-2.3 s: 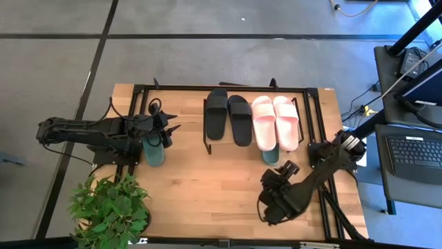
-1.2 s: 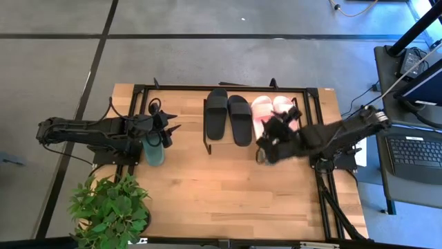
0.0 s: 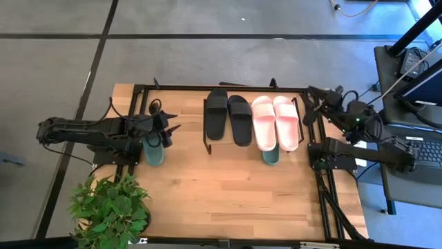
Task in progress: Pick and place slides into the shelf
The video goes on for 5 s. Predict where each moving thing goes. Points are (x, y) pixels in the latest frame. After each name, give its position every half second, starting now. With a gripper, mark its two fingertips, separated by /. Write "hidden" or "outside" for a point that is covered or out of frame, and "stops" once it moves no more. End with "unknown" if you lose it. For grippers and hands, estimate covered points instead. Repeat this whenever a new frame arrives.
teal slide sandal: (153, 141) (153, 141) (153, 141) (153, 141) (153, 140) (152, 138) (155, 138) (169, 141) (179, 164) (194, 191) (212, 190)
robot's left gripper: (178, 116)/(181, 124) (177, 120)/(179, 128) (173, 122)/(172, 131) (162, 128)/(162, 136) (157, 128)/(157, 136) (156, 127)/(156, 131) (157, 123)/(157, 124) (171, 126)/(171, 126) (179, 149)/(179, 149) (202, 179)/(202, 179) (222, 168)/(222, 168)
robot's right gripper: (299, 94)/(307, 87) (298, 97)/(306, 90) (296, 97)/(304, 90) (292, 98)/(300, 91) (291, 99)/(298, 92) (291, 99)/(298, 92) (291, 99)/(298, 92) (291, 100)/(298, 93) (291, 102)/(298, 95) (291, 102)/(298, 95) (291, 105)/(298, 99)

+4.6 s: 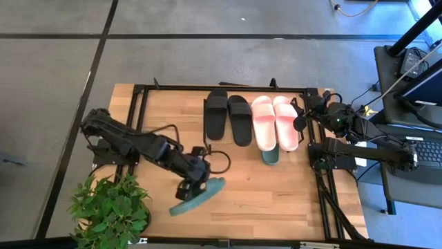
teal slide sandal: (198, 196) (216, 188) (230, 180) (233, 173) (235, 170) (234, 166) (232, 163) (233, 161) stops
robot's left gripper: (206, 180)/(206, 180) (225, 167)/(225, 168) (233, 167)/(233, 167) (234, 157)/(234, 157) (235, 155)/(235, 155) (237, 154)/(237, 154) (235, 150)/(235, 150) (234, 144)/(234, 144) (235, 142)/(235, 145) (235, 146)/(236, 149) (234, 145)/(235, 153)

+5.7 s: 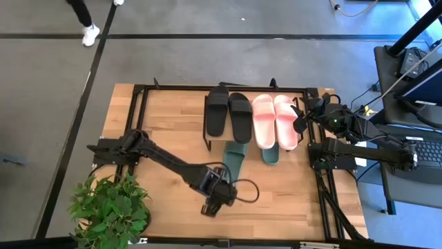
teal slide sandal: (233, 158) (234, 156) (235, 154) (240, 143) stops
robot's left gripper: (224, 188)/(222, 197) (224, 197)/(221, 205) (225, 180)/(224, 188) (235, 168)/(235, 176) (237, 163)/(237, 170) (237, 164)/(237, 171) (239, 165)/(239, 173) (232, 156)/(232, 165) (202, 123)/(205, 130) (195, 122)/(199, 129) (184, 117)/(187, 124)

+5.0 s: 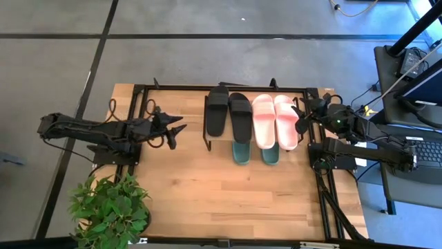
robot's left gripper: (184, 117)/(187, 124) (176, 119)/(179, 125) (168, 119)/(170, 126) (167, 126)/(168, 134) (174, 127)/(175, 134) (171, 118)/(174, 124) stops
robot's right gripper: (291, 106)/(299, 99) (306, 103)/(313, 96) (311, 104)/(317, 97) (310, 105)/(317, 98) (310, 105)/(317, 98) (303, 108)/(309, 101) (296, 104)/(302, 97) (293, 105)/(300, 99) (293, 103)/(301, 97) (298, 99)/(307, 93) (293, 105)/(301, 97)

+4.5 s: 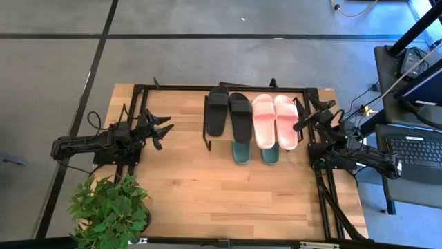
robot's right gripper: (298, 99)/(307, 93) (293, 105)/(301, 97) (298, 99)/(306, 92) (303, 93)/(312, 86) (300, 94)/(309, 88) (297, 96)/(305, 90) stops

